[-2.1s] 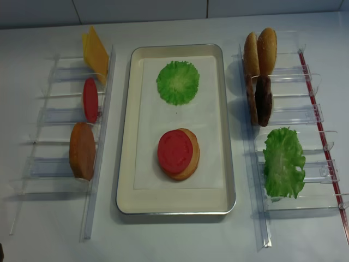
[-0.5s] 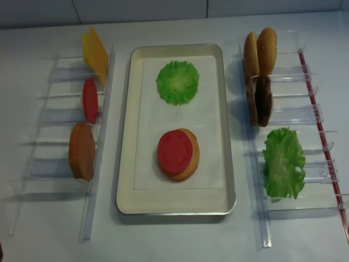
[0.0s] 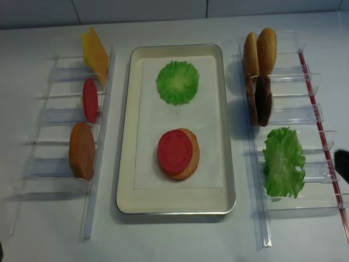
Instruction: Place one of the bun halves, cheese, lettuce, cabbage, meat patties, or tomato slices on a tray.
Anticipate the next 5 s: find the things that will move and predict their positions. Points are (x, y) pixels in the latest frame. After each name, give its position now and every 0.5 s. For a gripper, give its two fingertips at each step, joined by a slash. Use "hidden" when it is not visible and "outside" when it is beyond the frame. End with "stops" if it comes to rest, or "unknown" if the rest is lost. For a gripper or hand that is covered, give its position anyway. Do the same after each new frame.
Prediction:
brown meat patty: (251, 100) (251, 100) (251, 100) (251, 100) (251, 100) (251, 100) (251, 100) (251, 100) (252, 100) (252, 100) (238, 67)
right gripper: (335, 158)/(338, 164) (294, 90)/(298, 97) (254, 80)/(267, 87) (217, 70)/(238, 78) (224, 81)/(252, 82) (230, 87)/(258, 85) (235, 90)/(258, 89) (239, 93)/(257, 93) (243, 94)/(256, 94) (247, 95)/(255, 95) (233, 60)/(244, 60)

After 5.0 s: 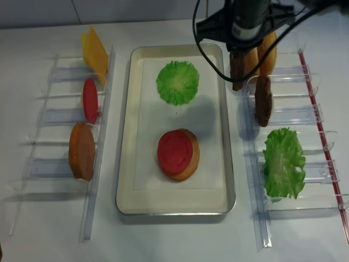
brown meat patty: (237, 64) (257, 25) (287, 80) (279, 121) (252, 118) (227, 103) (206, 105) (186, 110) (179, 120) (177, 132) (177, 134)
right gripper: (232, 57)/(243, 57) (254, 11)/(263, 12) (284, 65)/(289, 69) (275, 111)/(279, 116) (252, 109)/(255, 114) (230, 91)/(233, 97) (210, 93)/(214, 99) (190, 97)/(195, 103) (183, 107)/(187, 113) (181, 119)/(185, 125) (181, 122)/(185, 128)

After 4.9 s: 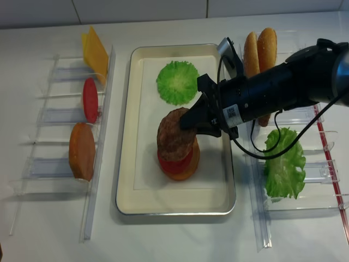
brown meat patty: (177, 134) (178, 135) (176, 139) (175, 141) (176, 143) (177, 146) (178, 149) stops
right gripper: (181, 122)/(184, 128) (182, 122)/(186, 128) (179, 127)/(183, 133) (179, 129)/(183, 135) (179, 130)/(183, 137) (178, 131)/(185, 139) (178, 129)/(191, 141) (191, 117)/(208, 122) (210, 66)/(228, 66) outside outside

